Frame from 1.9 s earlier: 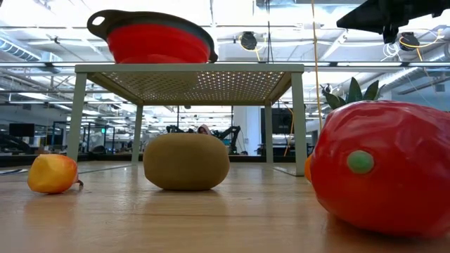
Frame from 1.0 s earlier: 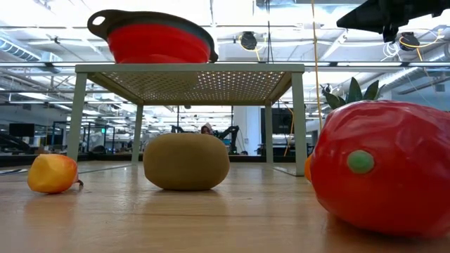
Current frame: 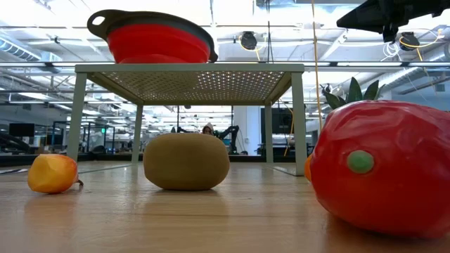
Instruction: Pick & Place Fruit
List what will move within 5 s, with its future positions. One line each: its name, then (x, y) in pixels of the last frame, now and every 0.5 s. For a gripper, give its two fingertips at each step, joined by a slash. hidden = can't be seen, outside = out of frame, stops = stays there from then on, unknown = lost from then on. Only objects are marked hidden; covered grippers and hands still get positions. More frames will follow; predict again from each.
robot's left gripper: outside outside outside outside outside outside outside (9, 10)/outside outside outside outside

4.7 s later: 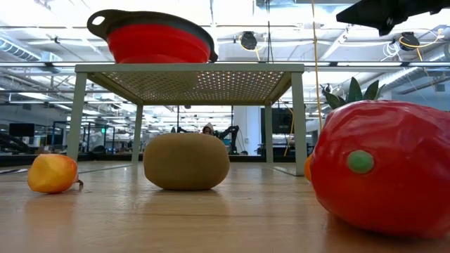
robot's left gripper: outside outside outside outside outside (196, 31)/(204, 22) (168, 42)/(176, 33) (158, 55)/(166, 46) (153, 63)/(162, 53) (154, 62)/(166, 50) (174, 22)/(183, 10)

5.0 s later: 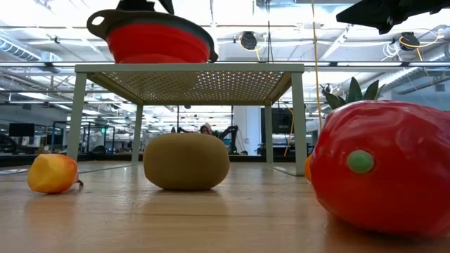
robot's left gripper: (174, 22)/(183, 10) outside outside outside outside outside outside (89, 18)/(99, 14) (57, 55)/(110, 39) (45, 110)/(113, 94) (64, 132)/(121, 124)

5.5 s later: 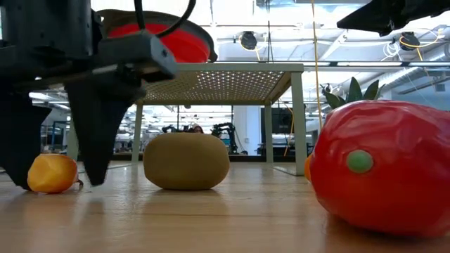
yellow-red pear: (53, 174) (50, 174) (41, 174) (22, 91) (4, 7) hidden hidden hidden hidden hidden hidden
robot's left gripper: (58, 158)/(109, 155) (56, 165)/(92, 164) (58, 160)/(82, 160) (32, 77)/(59, 70) (11, 1)/outside outside outside outside outside outside outside

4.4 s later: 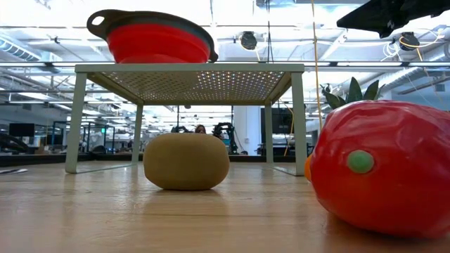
robot's left gripper: outside outside outside outside outside outside (201, 33)/(207, 28) (178, 39)/(184, 32) (178, 45)/(182, 40) (181, 56)/(185, 51) (175, 59)/(179, 54)

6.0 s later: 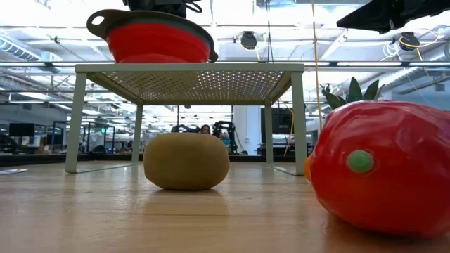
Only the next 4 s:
robot's left gripper: (175, 61)/(179, 57) (177, 68)/(181, 65) (175, 68)/(183, 61) (187, 19)/(193, 10) outside outside outside outside outside
robot's right gripper: (337, 25)/(337, 25) (337, 25)/(337, 25) (337, 25)/(337, 25) (337, 25)/(337, 25) (337, 25)/(337, 25) (337, 25)/(337, 25) (335, 35)/(335, 35) (326, 58)/(326, 58) (320, 75)/(320, 75)

